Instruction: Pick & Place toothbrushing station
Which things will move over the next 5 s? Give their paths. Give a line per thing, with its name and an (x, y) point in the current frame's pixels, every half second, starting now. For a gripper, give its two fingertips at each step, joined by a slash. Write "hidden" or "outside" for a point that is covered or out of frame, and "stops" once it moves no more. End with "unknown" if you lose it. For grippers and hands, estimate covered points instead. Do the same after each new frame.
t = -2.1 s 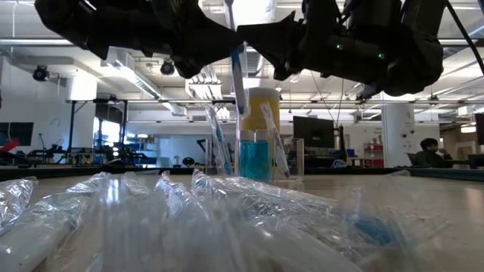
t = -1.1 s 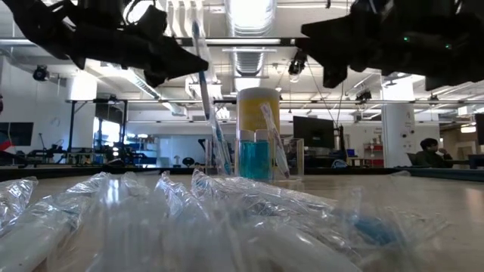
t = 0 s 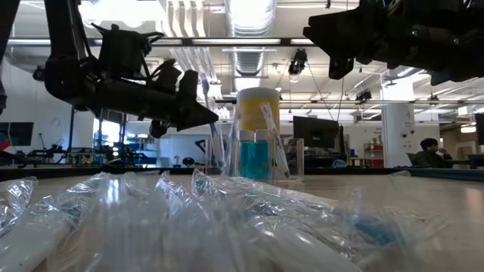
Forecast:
wrapped blue and white toothbrush: (213, 125) (213, 132) stops
wrapped blue and white toothbrush: (312, 207) (312, 207) (312, 207) (312, 207) (312, 207) (312, 207) (312, 207) (312, 207) (312, 207) (314, 207) (333, 205)
robot's left gripper: (215, 120)/(216, 119) (214, 133)/(217, 130) (216, 127)/(225, 117) (195, 97)/(207, 90) (154, 37)/(151, 29) (141, 54)/(140, 53) (144, 56)/(143, 56) (140, 61)/(139, 60) (137, 59)/(136, 57) stops
robot's right gripper: (308, 23)/(303, 31) (301, 29)/(297, 36) (301, 29)/(297, 37) (301, 30)/(297, 37) (301, 46)/(297, 52) (304, 67)/(301, 74) (312, 73)/(308, 80) (304, 98)/(305, 104) (268, 156)/(274, 160) (250, 191)/(272, 192) (286, 198)/(301, 192)

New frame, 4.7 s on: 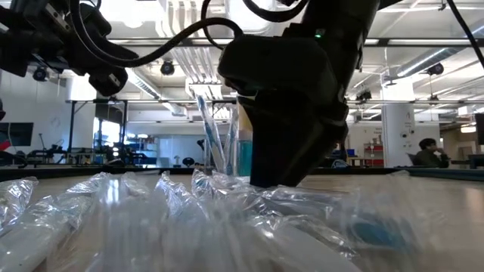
wrapped blue and white toothbrush: (316, 206) (344, 204) (358, 202) (368, 192) (365, 164) (374, 118) (383, 71) (379, 26) (313, 6) (275, 52) (276, 105)
robot's left gripper: (136, 56)/(135, 55) (135, 56)/(134, 54) (135, 56)/(134, 54) (135, 56)/(134, 54) (137, 56)/(136, 55) (138, 60)/(137, 58) (141, 68)/(141, 67) (144, 72)/(143, 71) (144, 72)/(144, 71) (143, 75)/(143, 74) (142, 80)/(141, 79)
robot's right gripper: (257, 202)/(278, 199) (296, 205)/(310, 199) (317, 214)/(323, 208) (318, 213)/(319, 212) (277, 82)/(277, 82) outside (380, 6)/(380, 6) (378, 3)/(378, 3) outside (271, 22)/(271, 22) (273, 84)/(273, 84)

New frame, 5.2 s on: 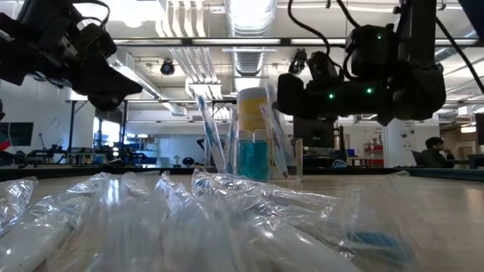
wrapped blue and white toothbrush: (279, 125) (281, 129) (283, 134) (283, 138) (283, 140) (283, 140) (283, 140) (283, 140) (283, 140) (283, 140) hidden
wrapped blue and white toothbrush: (280, 208) (280, 208) (280, 208) (280, 208) (280, 208) (280, 208) (280, 208) (280, 208) (280, 208) (280, 208) (290, 206)
robot's left gripper: (140, 87)/(139, 85) (139, 89)/(139, 88) (139, 89)/(139, 88) (140, 87)/(140, 86) (140, 87)/(140, 86) (144, 68)/(144, 68) (144, 69)/(144, 68) (145, 63)/(144, 61) (142, 55)/(141, 54) (141, 52)/(141, 51) (141, 51)/(140, 50)
robot's right gripper: (274, 104)/(274, 104) (273, 118)/(273, 118) (278, 120)/(278, 120) (283, 110)/(286, 110) (307, 77)/(308, 80) (340, 43)/(340, 46) (334, 56)/(333, 58) (295, 60)/(295, 62) (241, 97)/(249, 106) (222, 139)/(253, 153) (237, 193)/(268, 198)

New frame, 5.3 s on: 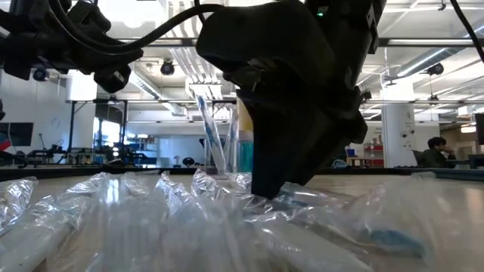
wrapped blue and white toothbrush: (296, 206) (261, 188) (281, 13) (284, 29) (291, 74) (275, 115) (277, 130) (277, 134) (273, 133) (275, 132) (279, 126)
robot's right gripper: (257, 201)/(275, 201) (256, 183)/(256, 183) (237, 2)/(237, 2) outside (287, 58)/(287, 58) (268, 88)/(269, 88) (273, 124)/(273, 124) (276, 128)/(276, 128) (273, 132)/(273, 132) (276, 133)/(276, 133) (284, 129)/(284, 129)

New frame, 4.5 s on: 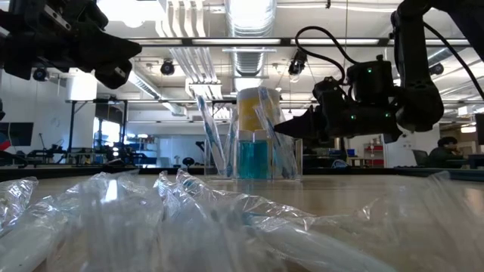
wrapped blue and white toothbrush: (275, 132) (279, 126) (288, 133) (292, 121) (285, 130) (280, 137) stops
robot's left gripper: (139, 47)/(139, 46) (140, 47)/(138, 45) (140, 45)/(138, 43) (140, 46)/(138, 44) (140, 45)/(138, 42) (138, 44)/(136, 42) (138, 45)/(136, 43) (138, 46)/(136, 44) (138, 51)/(136, 48) (119, 50)/(115, 48) (118, 39)/(117, 38)
robot's right gripper: (276, 133)/(276, 133) (284, 129)/(284, 129) (289, 128)/(289, 129) (297, 117)/(297, 117) (285, 118)/(287, 123) (311, 50)/(306, 58) (358, 14)/(358, 14) (407, 10)/(406, 10) (419, 21)/(418, 21) (402, 47)/(401, 48) (391, 53)/(391, 53)

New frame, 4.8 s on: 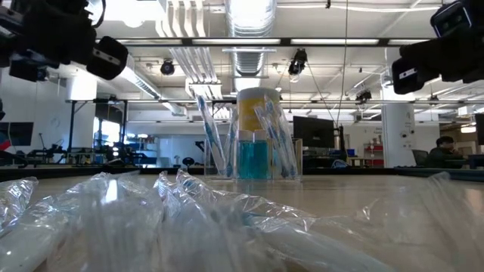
wrapped blue and white toothbrush: (51, 221) (51, 221) (51, 221) (51, 221) (63, 219) (83, 216) (117, 199) (125, 198) (133, 196) (132, 197) (126, 198)
robot's left gripper: (89, 21)/(84, 19) (136, 59)/(136, 59) (129, 88)/(129, 88) (104, 109)/(104, 109) (80, 147)/(79, 145) (84, 198)/(88, 194) (125, 153)/(128, 155) (118, 156)/(129, 153) (125, 183)/(137, 183) (177, 171)/(179, 173) (164, 156)/(178, 157)
robot's right gripper: (402, 50)/(402, 50) (389, 50)/(389, 50) (378, 62)/(378, 62) stops

